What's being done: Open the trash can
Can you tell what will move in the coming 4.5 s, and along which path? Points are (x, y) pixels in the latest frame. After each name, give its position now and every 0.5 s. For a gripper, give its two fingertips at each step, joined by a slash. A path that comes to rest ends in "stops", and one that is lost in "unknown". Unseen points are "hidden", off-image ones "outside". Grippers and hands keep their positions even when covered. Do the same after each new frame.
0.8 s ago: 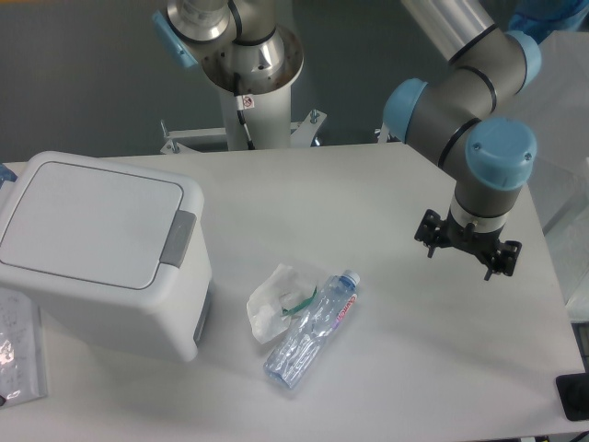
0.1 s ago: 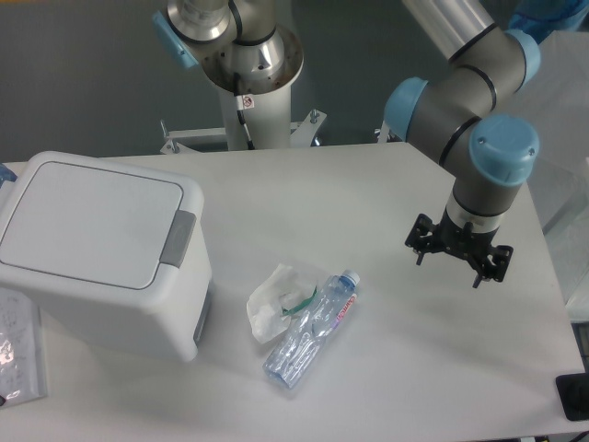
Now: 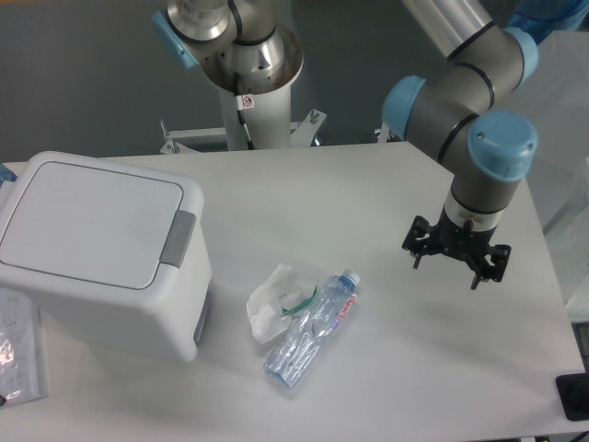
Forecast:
white trash can lid: (91, 224) (91, 224) (91, 224) (91, 224) (91, 224) (91, 224) (80, 210) (34, 183) (17, 177) (16, 177)
gripper: (472, 280)/(421, 259) (446, 298)/(390, 285) (369, 297)/(307, 276) (257, 276)/(189, 246) (240, 274)/(175, 244) (243, 274)/(182, 245) (243, 275)/(182, 246) (245, 274)/(184, 246) (295, 268)/(229, 242) (402, 264)/(341, 246)

